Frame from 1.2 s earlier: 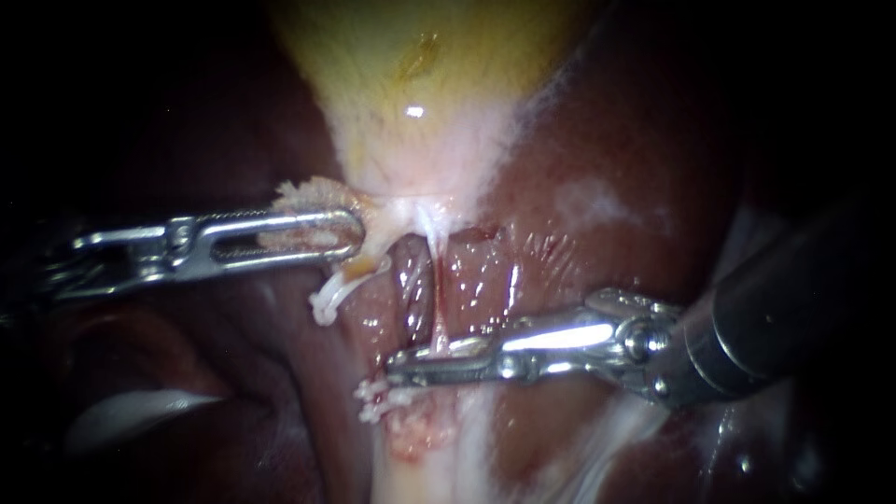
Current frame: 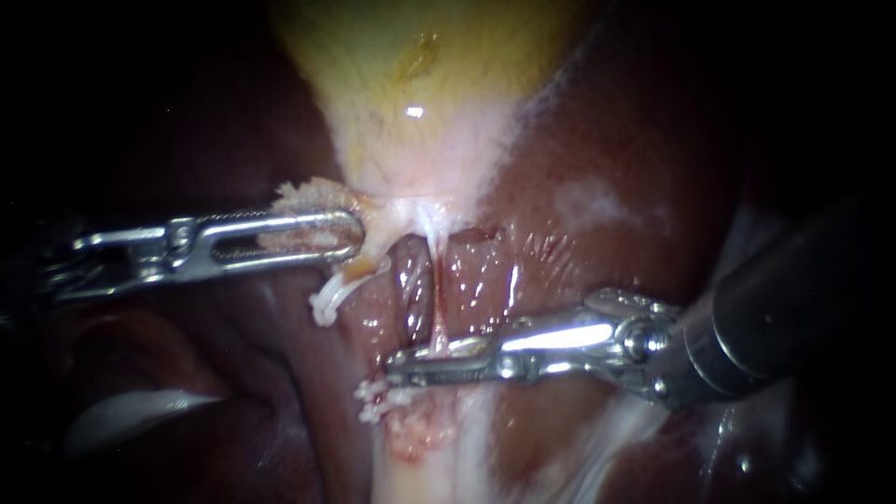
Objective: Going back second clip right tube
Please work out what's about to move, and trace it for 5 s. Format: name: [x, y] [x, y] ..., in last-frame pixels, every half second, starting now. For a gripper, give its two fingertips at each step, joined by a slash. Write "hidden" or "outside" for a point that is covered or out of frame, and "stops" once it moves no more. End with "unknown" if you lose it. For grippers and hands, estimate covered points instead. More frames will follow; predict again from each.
white surgical clip: [435, 361] [440, 340] [433, 343] [433, 343] [440, 340] [440, 340] [440, 340] [440, 340] [444, 339] [452, 338] [455, 339]
left gripper: [358, 225]/[361, 241] [358, 225]/[361, 241] [360, 227]/[363, 242] [360, 227]/[363, 242] [360, 227]/[363, 242] [360, 227]/[363, 242] [358, 227]/[361, 242] [359, 227]/[362, 243] [374, 232]/[377, 248] [405, 240]/[408, 255] [421, 242]/[423, 258]
right gripper: [391, 358]/[388, 377] [395, 335]/[392, 368] [395, 326]/[384, 391] [393, 326]/[384, 391] [400, 318]/[391, 384] [417, 307]/[410, 375] [465, 279]/[465, 359] [511, 253]/[515, 341] [534, 246]/[540, 337] stops

